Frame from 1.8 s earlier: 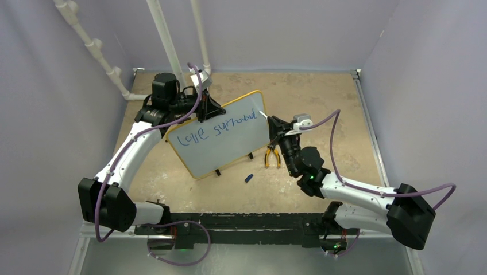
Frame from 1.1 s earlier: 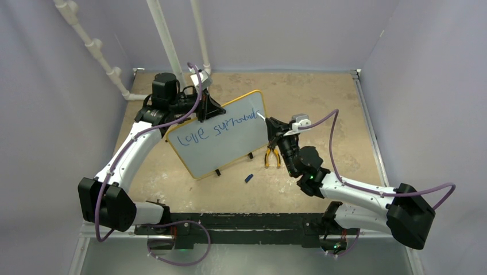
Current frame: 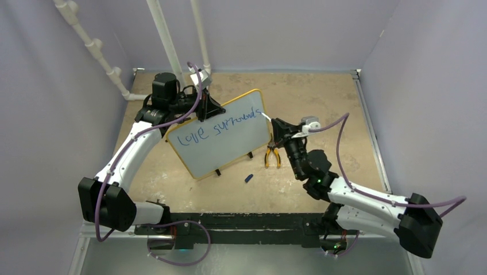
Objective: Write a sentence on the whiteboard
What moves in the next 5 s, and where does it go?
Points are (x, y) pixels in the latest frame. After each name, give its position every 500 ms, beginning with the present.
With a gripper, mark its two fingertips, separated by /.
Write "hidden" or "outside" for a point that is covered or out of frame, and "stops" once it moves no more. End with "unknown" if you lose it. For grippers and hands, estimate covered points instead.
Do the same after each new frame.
white marker pen: (270, 119) (278, 122) (277, 128) (272, 133) (260, 140) (230, 156) (206, 160) (204, 157) (205, 157) (208, 158) (209, 155)
robot's left gripper: (225, 109)/(226, 110) (222, 102)/(228, 111) (210, 100)/(222, 112) (188, 97)/(206, 105) (167, 118)/(188, 122) (169, 128)/(189, 133) (170, 129)/(188, 134) (174, 130)/(187, 134) stops
robot's right gripper: (274, 118)/(275, 118) (283, 121)/(284, 121) (282, 126)/(283, 126) (277, 131)/(278, 131) (267, 135)/(267, 135) (232, 156)/(232, 155) (207, 157)/(207, 156) (206, 154)/(207, 153) (207, 154)/(208, 153) (211, 156)/(212, 155) (211, 152)/(212, 152)

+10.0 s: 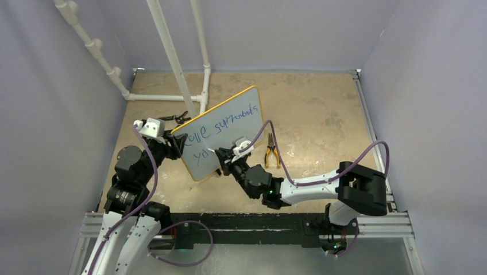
white marker pen: (215, 150) (218, 154) (218, 152) (218, 150) (219, 150) (219, 152) (222, 153) (225, 151) (228, 148) stops
robot's right gripper: (216, 149)/(217, 148) (219, 152)/(220, 152) (220, 149)/(221, 149) (220, 147)/(221, 146) (220, 147)/(221, 147) (221, 149)/(222, 149) (223, 151)/(224, 150) (231, 145)/(232, 145) stops

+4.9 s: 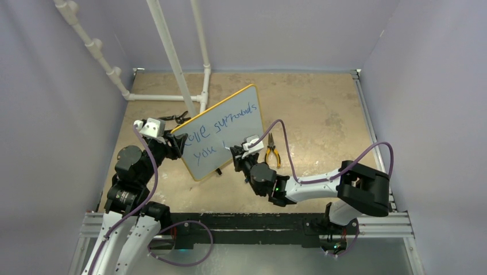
white marker pen: (231, 149) (231, 144) (232, 143) (233, 144) (234, 146) (237, 143) (238, 140) (237, 140) (238, 141) (238, 140) (237, 137)
robot's right gripper: (232, 146)/(233, 145) (232, 141)/(234, 140) (234, 139)/(235, 139) (235, 141)/(236, 141) (235, 143)/(236, 143) (239, 140)/(240, 139) (239, 137)/(240, 137) (238, 139)/(239, 139) (239, 139)/(240, 139) (240, 136)/(241, 136) (238, 134)/(239, 134)

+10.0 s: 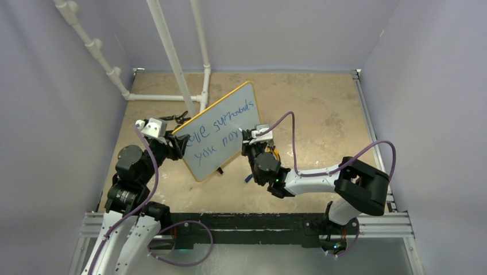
white marker pen: (243, 132) (244, 136) (246, 137) (249, 136) (249, 136) (249, 136) (258, 139) (269, 141) (281, 143) (285, 149) (288, 151)
robot's left gripper: (177, 130)/(188, 134) (177, 130)/(188, 134) (177, 130)/(188, 134) (177, 130)/(188, 134) (177, 130)/(188, 134) (177, 130)/(188, 134) (162, 124)/(184, 130) (173, 97)/(192, 103) (225, 105)/(239, 115) (248, 169)/(258, 180) (246, 175)/(253, 181)
robot's right gripper: (244, 129)/(245, 129) (245, 134)/(246, 133) (249, 135)/(250, 135) (251, 133)/(252, 133) (250, 133)/(251, 133) (249, 134)/(251, 133) (262, 131)/(263, 131) (269, 137)/(270, 136) (282, 137)/(283, 137) (286, 144)/(287, 144) (288, 147)/(289, 147)

